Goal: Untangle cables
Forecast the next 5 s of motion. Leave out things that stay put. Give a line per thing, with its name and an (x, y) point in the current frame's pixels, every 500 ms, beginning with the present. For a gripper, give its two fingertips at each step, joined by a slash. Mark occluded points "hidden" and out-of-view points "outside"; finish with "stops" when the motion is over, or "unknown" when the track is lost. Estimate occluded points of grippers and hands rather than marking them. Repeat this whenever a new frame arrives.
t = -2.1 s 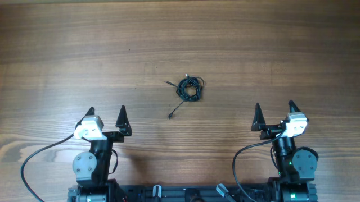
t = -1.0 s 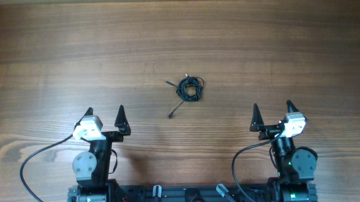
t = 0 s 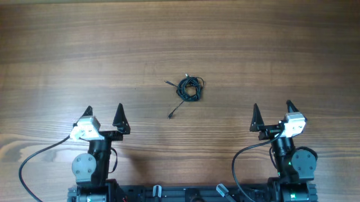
black tangled cable bundle: (189, 90) (189, 90) (189, 90) (189, 90) (189, 90) (189, 90) (189, 90) (189, 91) (190, 92) (183, 94) (168, 92)
robot's left gripper: (91, 107)/(119, 104) (90, 105)/(117, 99) (95, 95)/(121, 86) (117, 109)/(139, 100) (105, 106)/(129, 93) (110, 98)/(135, 84) (130, 92)/(154, 79) (172, 92)/(194, 83) (184, 97)/(185, 96) (178, 98)/(178, 98) (155, 96)/(155, 96)

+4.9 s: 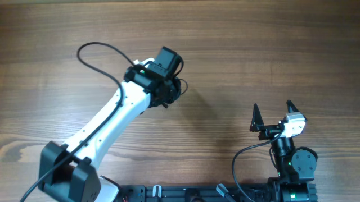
black tangled cable bundle: (170, 91) (160, 99) (168, 104) (176, 108) (181, 116) (179, 117) (180, 117) (186, 111) (188, 110) (188, 111) (187, 105)
robot's left gripper: (160, 94)/(160, 94) (150, 112)/(150, 112) (164, 109)/(164, 109) (171, 114)/(172, 113) (169, 121)/(189, 100) (159, 83)/(175, 94) (171, 106)/(180, 114) (178, 110)/(178, 110) (172, 104)/(195, 95) (165, 101)/(177, 100) (173, 113)/(182, 108)

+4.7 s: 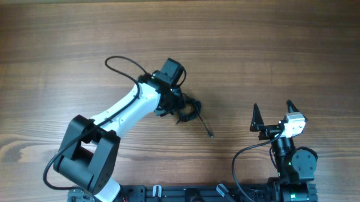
black tangled cable bundle: (188, 111) (185, 101) (182, 91) (180, 85) (182, 91) (183, 99) (182, 97) (180, 97) (182, 104) (185, 110) (195, 108)
robot's left gripper: (171, 110)/(181, 106) (179, 112)/(179, 112) (170, 88)/(170, 88) (172, 92)/(172, 92) (180, 106)/(180, 106) (181, 111)/(181, 111) (172, 107)/(172, 106) (176, 106)/(176, 106) (166, 98)/(166, 98) (177, 113)/(177, 113) (173, 109)/(191, 119)
robot's right gripper: (256, 104)/(287, 101) (256, 104)/(287, 101) (240, 114)/(249, 111) (227, 120)/(234, 115) (198, 111)/(205, 102) (192, 105)/(197, 99) (187, 112)/(191, 106) (189, 108)/(189, 108) (190, 115)/(206, 113) (191, 122)/(204, 110) (195, 112)/(195, 111)

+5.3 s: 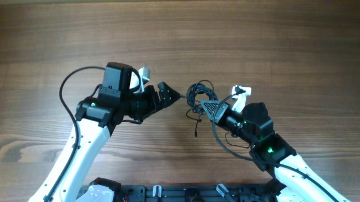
black tangled cable bundle: (200, 100) (196, 102) (184, 96) (175, 96) (173, 98) (177, 99) (178, 101) (174, 100) (170, 95) stops
robot's left gripper: (159, 107)/(179, 96) (176, 109)/(189, 95) (186, 96)/(187, 96) (163, 85)/(163, 85) (174, 91)/(175, 92) (169, 98)/(184, 107) (176, 93)/(177, 93) (174, 95)/(175, 96) (161, 87)/(162, 87) stops
robot's right gripper: (203, 102)/(203, 102) (196, 104)/(197, 105) (194, 104)/(196, 106) (186, 109)/(202, 99) (181, 100)/(193, 90) (186, 90)/(187, 90) (184, 94)/(184, 94) (181, 104)/(182, 103) (182, 97)/(193, 91) (180, 95)/(181, 94) (180, 104)/(180, 104)

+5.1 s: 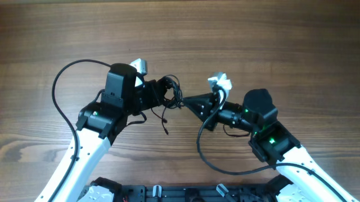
black tangled cable bundle: (170, 94) (173, 96) (187, 108) (186, 108) (177, 102) (163, 95) (171, 102) (162, 90) (178, 104) (178, 108) (174, 109)
robot's left gripper: (163, 89)/(163, 89) (159, 86)/(160, 86) (184, 100)/(184, 101) (183, 98)/(184, 98) (153, 87)/(154, 87) (156, 88)/(156, 88) (163, 94)/(163, 94) (155, 84)/(156, 84) (180, 97)/(180, 97) (178, 99)/(178, 99) (158, 89)/(179, 91)
robot's right gripper: (184, 100)/(184, 100) (186, 95)/(200, 86) (187, 96)/(190, 94) (187, 106)/(187, 105) (180, 109)/(197, 97) (178, 119)/(190, 106) (180, 113)/(181, 113) (184, 134)/(200, 116) (185, 116)/(204, 98) (183, 104)/(184, 104) (177, 110)/(177, 109)

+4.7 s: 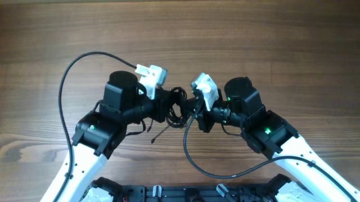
black tangled cable bundle: (177, 108) (172, 109) (169, 118) (174, 112) (191, 111) (184, 118) (185, 114) (180, 108) (174, 102) (170, 98) (176, 104)
robot's left gripper: (175, 93)/(176, 94) (149, 103)/(172, 95) (131, 114)/(142, 88) (138, 110)/(150, 88) (153, 102)/(169, 108) (164, 105)/(173, 112) (167, 108)/(173, 112) (173, 109)/(176, 113) (169, 106)/(169, 107) (162, 104)/(162, 104) (171, 109)/(172, 109)
robot's right gripper: (180, 107)/(180, 107) (176, 111)/(177, 110) (174, 115)/(174, 114) (178, 105)/(178, 105) (196, 106)/(196, 105) (191, 111)/(191, 111) (190, 109)/(190, 108) (190, 109)/(190, 108) (188, 102)/(190, 98) (172, 107)/(183, 90) (180, 99)/(181, 99)

